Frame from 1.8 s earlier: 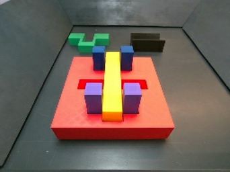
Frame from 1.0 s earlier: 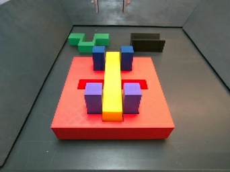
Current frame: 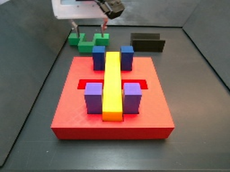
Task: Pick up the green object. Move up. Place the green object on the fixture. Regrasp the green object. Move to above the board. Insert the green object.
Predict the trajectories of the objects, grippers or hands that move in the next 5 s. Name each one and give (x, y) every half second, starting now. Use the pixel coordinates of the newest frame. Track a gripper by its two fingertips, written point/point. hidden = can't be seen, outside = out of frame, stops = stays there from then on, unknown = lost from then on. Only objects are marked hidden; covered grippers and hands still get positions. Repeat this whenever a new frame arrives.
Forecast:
gripper: (102, 36)/(79, 37) (98, 38)/(76, 39) (97, 41)/(75, 42) (96, 44)/(75, 44) (96, 46)/(74, 46) (96, 48)/(75, 47) (95, 48)/(74, 48) (91, 49)/(77, 49) (88, 49)/(79, 48) stops

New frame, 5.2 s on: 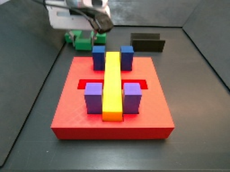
green arch-shaped block: (85, 39) (85, 28) (98, 23) (108, 21) (119, 18) (128, 19) (134, 21) (141, 26) (147, 31) (150, 33) (151, 34)
gripper: (88, 45)/(79, 45) (89, 35)/(79, 34) (100, 28)/(91, 28) (111, 26)/(101, 25) (122, 19)/(112, 19) (132, 18)/(121, 18) (140, 20)/(128, 19) (149, 25)/(138, 24) (155, 31)/(144, 31) (159, 34)/(149, 34) (158, 34)/(147, 34)

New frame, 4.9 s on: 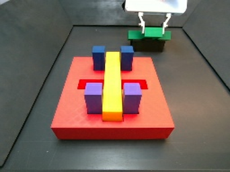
gripper: (158, 34)/(147, 34) (164, 34)/(141, 34) (164, 22)/(141, 23) (170, 10)/(147, 8) (175, 7)/(152, 4) (177, 3)/outside (174, 1)/outside (174, 1)/outside (180, 1)/outside (180, 5)/(154, 5) (173, 11)/(148, 12)

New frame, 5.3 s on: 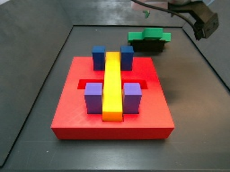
green arch-shaped block: (151, 36) (151, 36) (151, 36) (151, 36) (151, 36) (150, 36) (149, 36) (149, 35) (149, 35) (150, 33) (153, 28)
gripper: (171, 15)/(147, 16) (168, 22)/(144, 23) (166, 27)/(142, 29) (164, 32)/(141, 33) (163, 36)/(140, 37) (163, 35)/(140, 37) (161, 37)/(139, 38) (155, 37)/(145, 37) (155, 35)/(145, 36) (155, 36)/(145, 36) (160, 27)/(150, 28)

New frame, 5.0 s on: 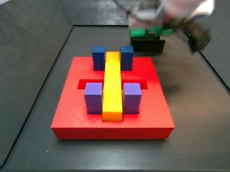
green arch-shaped block: (153, 28) hidden hidden hidden hidden hidden (126, 9) (126, 36) (123, 52) (120, 55) (113, 54)
gripper: (160, 27)/(150, 28) outside outside outside outside outside outside (136, 30)/(115, 30) (131, 45)/(112, 45) (129, 47)/(110, 48) (121, 46)/(102, 47)

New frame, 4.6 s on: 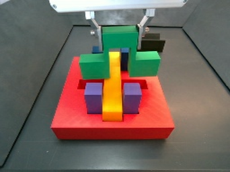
green arch-shaped block: (120, 55) (112, 54) (118, 56) (118, 56) (118, 55) (119, 55) (121, 56) (123, 56) (121, 56) (117, 56) (115, 57)
gripper: (129, 47)/(110, 48) (121, 45)/(102, 47) (125, 48)/(107, 50) (119, 44)/(99, 46) (124, 46)/(105, 49) (125, 47)/(106, 50) (124, 49)/(105, 51) (133, 49)/(114, 50) (130, 48)/(111, 50) (123, 48)/(104, 49) (124, 50)/(105, 51)

